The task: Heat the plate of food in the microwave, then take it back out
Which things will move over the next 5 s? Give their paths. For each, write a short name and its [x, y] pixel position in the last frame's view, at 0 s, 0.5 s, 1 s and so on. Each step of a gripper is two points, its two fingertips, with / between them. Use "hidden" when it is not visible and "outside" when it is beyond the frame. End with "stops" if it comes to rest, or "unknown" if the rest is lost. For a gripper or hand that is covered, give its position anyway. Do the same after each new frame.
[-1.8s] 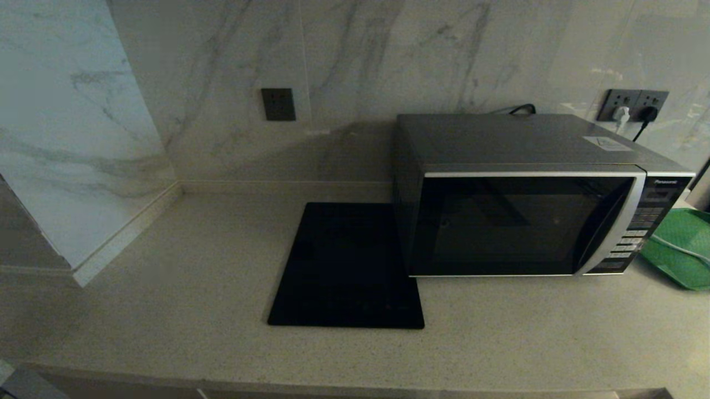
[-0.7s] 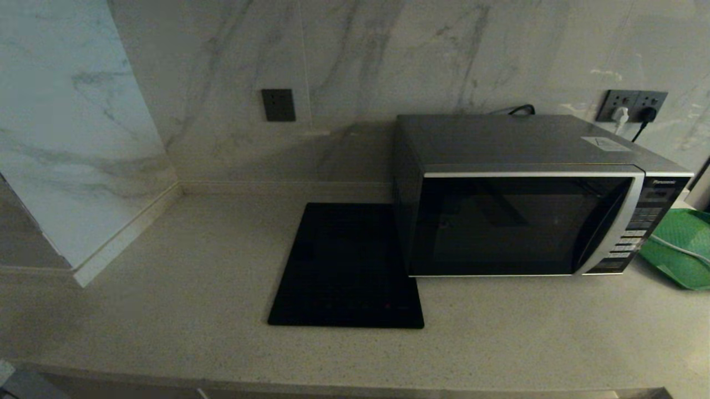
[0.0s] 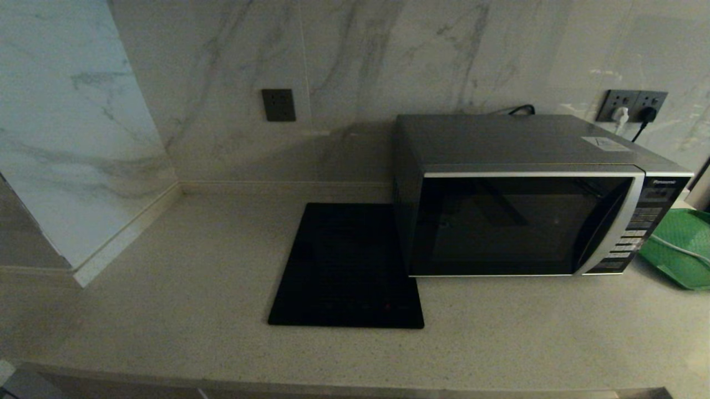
robot's right gripper: outside outside outside outside outside outside outside outside outside outside [655, 232]/outside

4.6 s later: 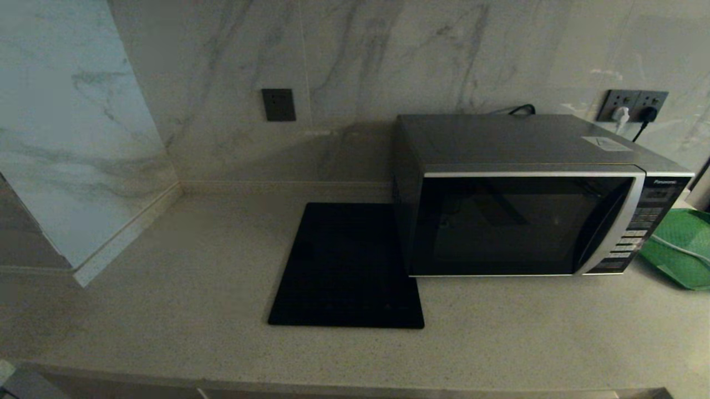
robot's right gripper: outside [646, 239]/outside [609, 228]/[687, 232] [582, 233]/[653, 244] [580, 230]/[648, 241] [580, 222]/[645, 234] [592, 222]/[657, 236] [589, 223]/[652, 236] [590, 224]/[653, 239] [594, 228]/[658, 244] [596, 229]/[661, 247]

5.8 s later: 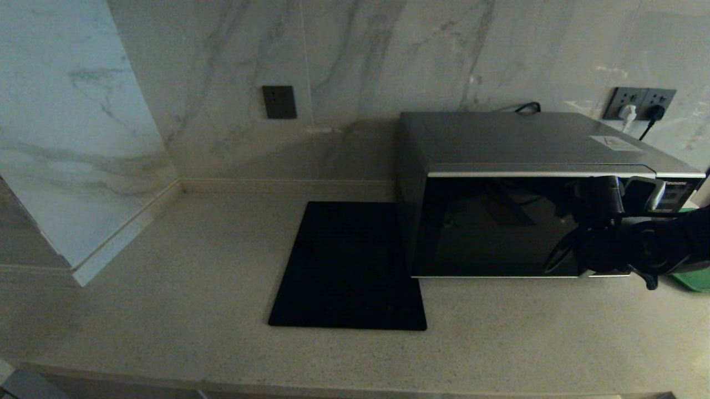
microwave door: [524, 223] [526, 224] [528, 224] [531, 225] [534, 227] [537, 229] [544, 234] [552, 240] [560, 247] stops
robot's right gripper: [605, 233]/[646, 244] [612, 233]/[644, 242] [611, 232]/[642, 241] [628, 228]/[644, 233] [631, 230]/[647, 236] [638, 233]/[654, 239] [637, 235]/[654, 241] [652, 237]/[660, 240] [663, 244]/[684, 251] [637, 246]/[703, 267] [654, 236]/outside

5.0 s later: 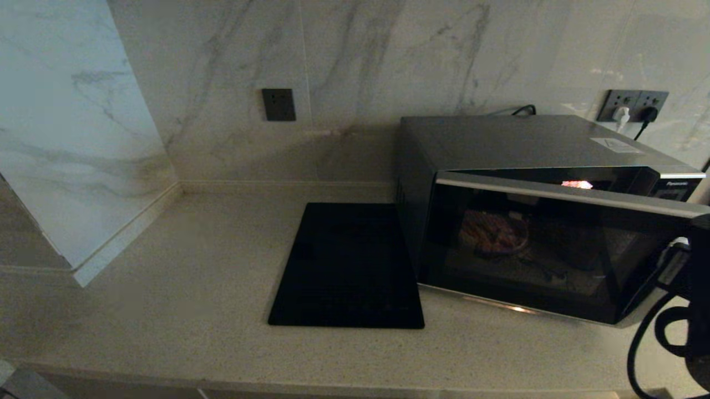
microwave door: [560, 247] [560, 247] [560, 247] [560, 247] [560, 247] [560, 247] [560, 247] [563, 250] [569, 261] [572, 290] [524, 321]
robot's right gripper: [654, 236]/outside outside outside outside [707, 179]/[709, 179] [666, 168]/[668, 169] [641, 168]/[643, 169] [625, 186]/[627, 187] [639, 211]/[641, 211] [647, 238]/[649, 239] [662, 304]/[665, 305]

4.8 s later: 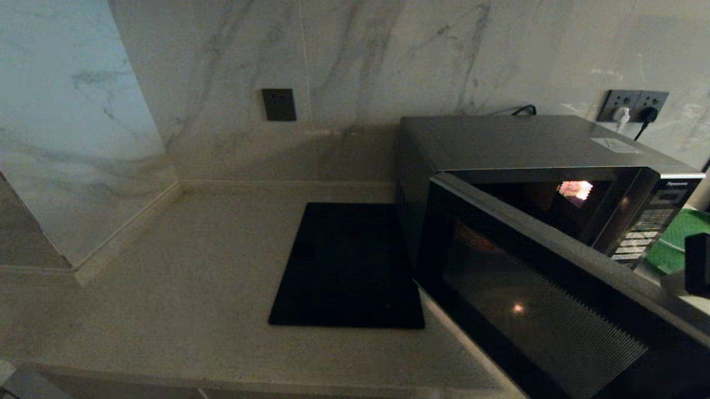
microwave door: [569, 310] [490, 331] [531, 327] [528, 327] [495, 332] [476, 332] stops
robot's right gripper: [647, 284]/[649, 284] [669, 316]/[671, 316] [654, 331]/[657, 332] [645, 346]/[648, 346] [622, 363]/[624, 363] [556, 356]/[558, 356] [606, 288]/[608, 288] [587, 277]/[589, 278] [556, 271]/[557, 272] [546, 264]/[548, 265] [518, 239]/[548, 264]

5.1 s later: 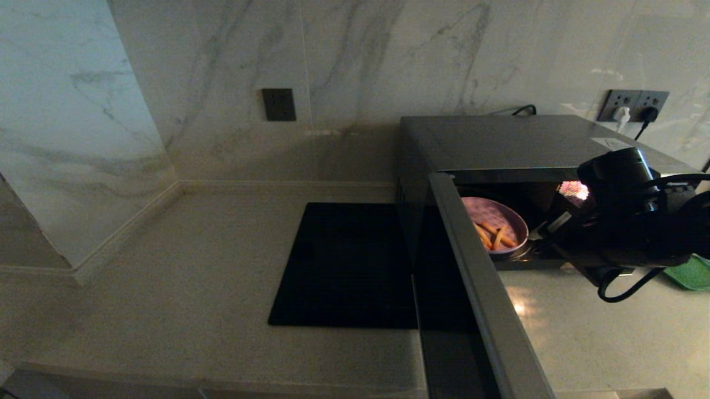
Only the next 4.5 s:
robot's right gripper: [514, 236]/[547, 263] [513, 238]/[548, 273] [504, 242]/[538, 278] [496, 233]/[528, 268] [491, 239]/[524, 273] [490, 239]/[522, 272] [488, 239]/[520, 272] [488, 243]/[520, 276] [486, 246]/[519, 278] [493, 244]/[525, 278]

